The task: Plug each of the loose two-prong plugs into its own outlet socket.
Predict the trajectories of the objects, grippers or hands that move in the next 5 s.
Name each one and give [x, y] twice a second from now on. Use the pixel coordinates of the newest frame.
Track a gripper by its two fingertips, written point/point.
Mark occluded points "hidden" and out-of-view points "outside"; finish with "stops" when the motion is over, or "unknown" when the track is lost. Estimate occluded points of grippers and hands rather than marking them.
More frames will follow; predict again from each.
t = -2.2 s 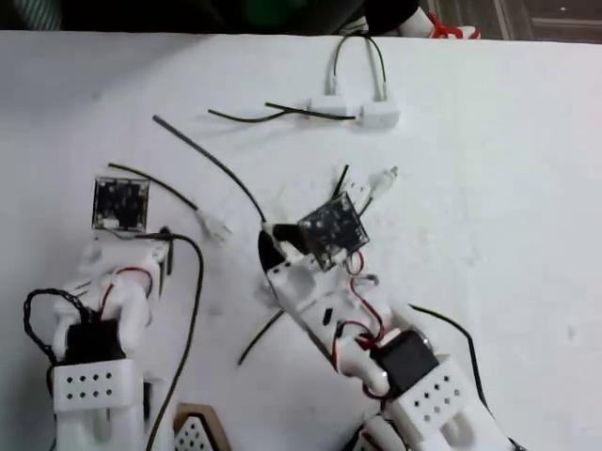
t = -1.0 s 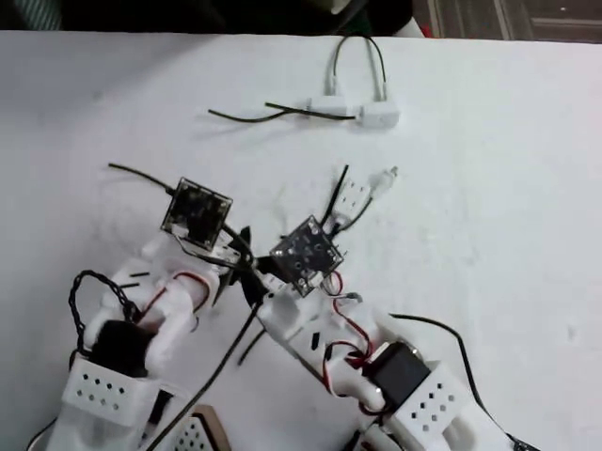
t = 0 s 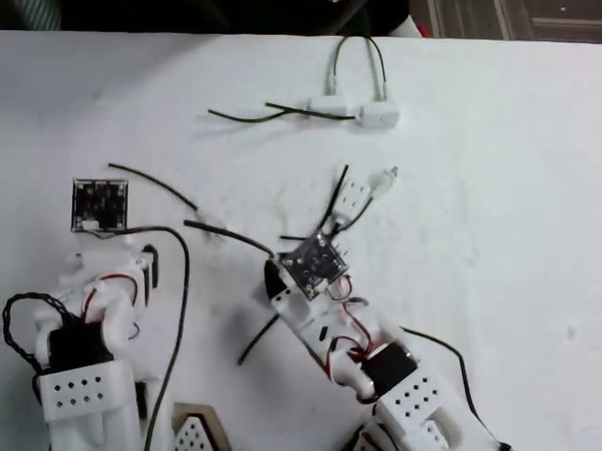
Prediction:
white two-prong plug with black cord: [282, 268] [284, 272] [277, 266] [277, 265] [279, 266] [279, 267] [280, 267] [282, 269] [285, 271] [287, 274] [289, 280]
right gripper: [268, 260]/[280, 255] [268, 263]/[280, 256] [264, 260]/[276, 255] [265, 261]/[276, 255] [266, 263]/[278, 257] [267, 265]/[278, 258] [267, 265]/[279, 258] [269, 265]/[280, 259] [270, 265]/[282, 259] [272, 267]/[284, 261] [277, 278]/[289, 271]

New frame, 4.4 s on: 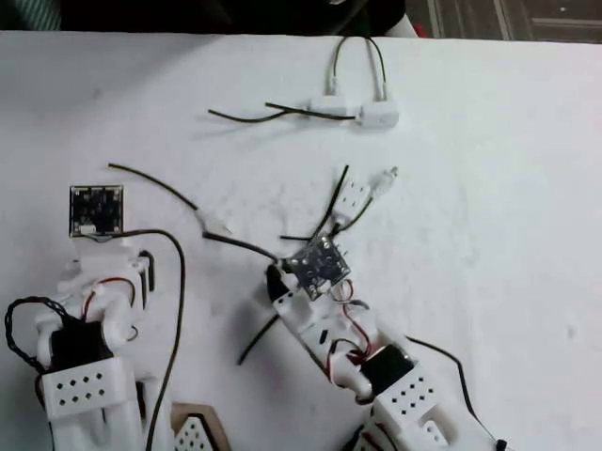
white two-prong plug with black cord: [287, 272] [288, 279] [290, 285] [285, 284] [283, 283] [281, 280] [280, 275] [278, 272] [286, 220] [289, 156] [296, 136]
white outlet socket with black cord: [300, 259] [299, 260] [298, 260] [296, 263] [296, 264] [296, 262] [295, 262] [294, 262] [302, 214] [304, 158] [310, 140]
right gripper: [271, 265]/[283, 259] [276, 276]/[288, 269] [280, 288]/[293, 279] [279, 290]/[290, 280] [279, 289]/[290, 278] [276, 286]/[288, 274] [274, 282]/[286, 270] [271, 279]/[284, 267] [274, 224]/[289, 213] [277, 161]/[294, 151] [286, 140]/[304, 130]

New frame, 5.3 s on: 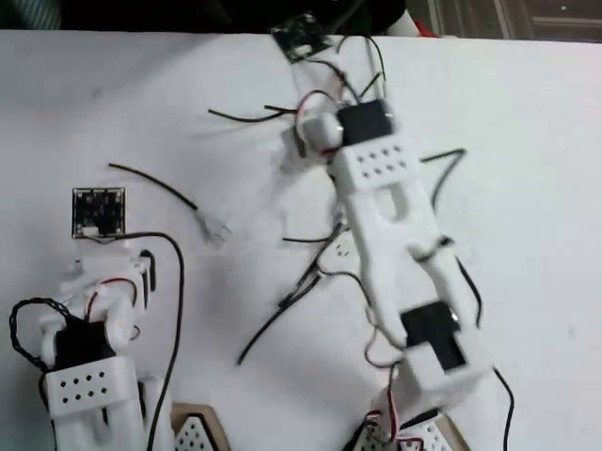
white two-prong plug with black cord: [310, 150] [305, 247] [302, 246] [301, 245] [306, 248] [307, 249] [306, 246] [291, 223] [249, 177] stops
white outlet socket with black cord: [325, 150] [314, 236] [310, 236] [306, 236] [312, 235] [314, 234] [315, 231] [311, 210] [276, 176] stops
white outlet socket with black cord: [336, 258] [336, 258] [336, 258] [336, 258] [336, 258] [336, 258] [335, 257] [332, 250] stops
right gripper: [297, 150]/[318, 141] [331, 207]/[352, 198] [324, 191]/[343, 184] [301, 146]/[317, 141] [300, 164]/[320, 156] [314, 234]/[335, 221] [310, 263]/[334, 247] [286, 236]/[309, 220] [271, 193]/[294, 178] [306, 188]/[327, 176] [340, 184]/[359, 174]

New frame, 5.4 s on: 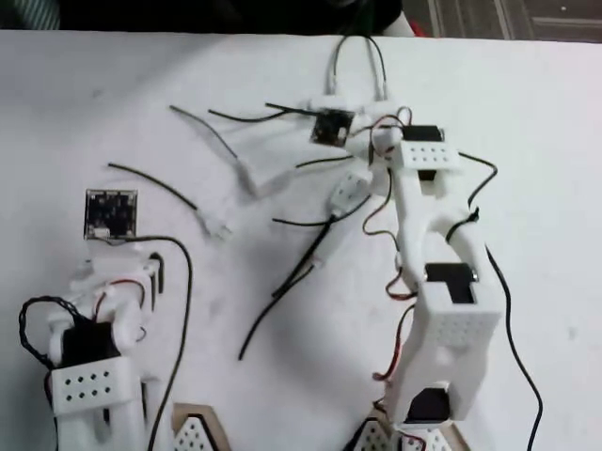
white two-prong plug with black cord: [381, 185] [380, 184] [379, 184] [383, 195] [378, 218] [376, 229] [381, 233] [388, 226] [378, 222] [334, 233] [279, 246]
white outlet socket with black cord: [347, 195] [345, 195] [342, 195] [337, 191] stops
left gripper: [149, 256]/[157, 253] [149, 256]/[157, 253] [149, 256]/[157, 253] [149, 256]/[157, 253] [149, 256]/[157, 253] [149, 256]/[157, 253] [149, 256]/[157, 253] [149, 256]/[157, 253] [145, 240]/[152, 236] [138, 203]/[144, 200] [162, 191]/[170, 194]
right gripper: [368, 180]/[385, 172] [366, 185]/[383, 174] [365, 191]/[382, 177] [367, 200]/[382, 187] [368, 225]/[376, 208] [370, 239]/[374, 220] [377, 243]/[381, 225] [385, 236]/[389, 220] [371, 229]/[381, 215] [322, 236]/[337, 225] [269, 251]/[286, 242]

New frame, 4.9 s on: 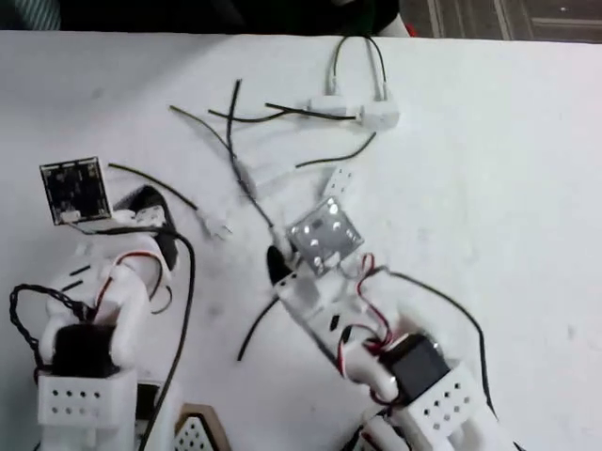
white two-prong plug with black cord: [281, 241] [268, 266] [273, 279] [278, 285] [345, 244] [376, 229] [407, 213] [425, 204] stops
white outlet socket with black cord: [329, 247] [329, 247] [329, 247] [329, 247] [329, 247] [329, 247] [329, 247] [329, 247] [326, 247] [320, 245] [286, 242]
left gripper: [145, 186]/[153, 189] [229, 212]/[236, 214] [262, 233]/[267, 236] [271, 244]/[277, 247] [182, 206]/[212, 210] [230, 201]/[258, 209] [277, 196]/[304, 207] [303, 189]/[330, 205] [303, 225]/[327, 241] [301, 248]/[320, 264] [271, 248]/[286, 265]
right gripper: [272, 247]/[289, 239] [256, 267]/[274, 256] [261, 289]/[276, 265] [267, 295]/[281, 269] [320, 229]/[348, 226] [357, 214]/[381, 214] [394, 200]/[413, 201] [416, 191]/[433, 194] stops

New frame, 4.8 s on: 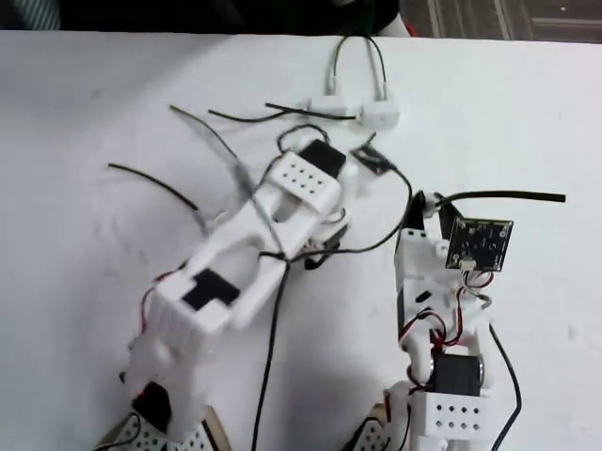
white two-prong plug with black cord: [430, 205] [430, 205] [425, 204] [424, 204] [413, 206] [387, 218] [327, 222] [263, 222] [223, 222] [220, 224] [219, 226]
white outlet socket with black cord: [315, 243] [243, 240] [236, 267] [226, 256] [226, 256] [226, 256] [226, 256] [226, 256] [226, 256] [227, 257] [230, 260]
left gripper: [297, 250]/[311, 267] [231, 246]/[247, 262] [224, 267]/[245, 288] [204, 242]/[224, 258] [204, 250]/[229, 266] [183, 244]/[209, 257] [156, 253]/[185, 260] [134, 270]/[167, 271] [120, 280]/[156, 278] stops
right gripper: [420, 191]/[436, 194] [420, 191]/[436, 194] [416, 191]/[433, 194] [415, 191]/[432, 194] [403, 193]/[419, 195] [374, 206]/[392, 205] [316, 217]/[333, 212] [255, 226]/[270, 216] [217, 231]/[231, 219] stops

